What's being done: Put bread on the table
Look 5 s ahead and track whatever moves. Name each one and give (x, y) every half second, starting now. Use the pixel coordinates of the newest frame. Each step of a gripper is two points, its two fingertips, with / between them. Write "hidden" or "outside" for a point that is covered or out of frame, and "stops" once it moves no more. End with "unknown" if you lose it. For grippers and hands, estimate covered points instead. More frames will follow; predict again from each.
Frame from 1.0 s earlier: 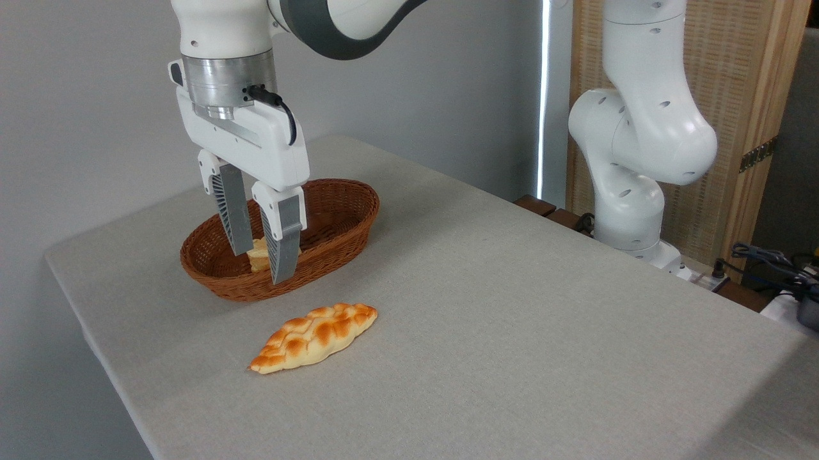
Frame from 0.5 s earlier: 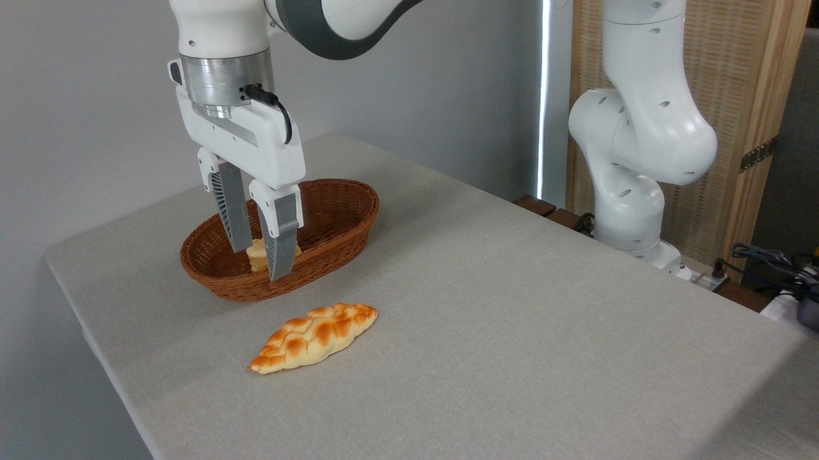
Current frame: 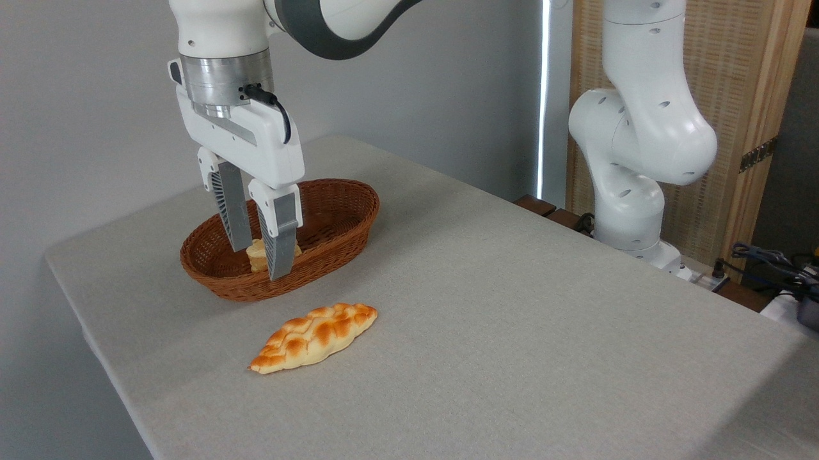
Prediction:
small orange-topped bread roll: (274, 254) (274, 254) (274, 254) (274, 254) (274, 254) (274, 253) (273, 249) (270, 238) (267, 226) (330, 262) (375, 280)
white gripper with gray fingers: (241, 250)/(278, 279) (243, 250)/(278, 279) (258, 243)/(279, 265) (270, 238)/(281, 257) (272, 248)/(282, 266) (275, 253)/(282, 264) (275, 250)/(282, 260) (272, 237)/(280, 246) (269, 224)/(278, 231) (333, 261)/(342, 268) (377, 280)/(386, 289)

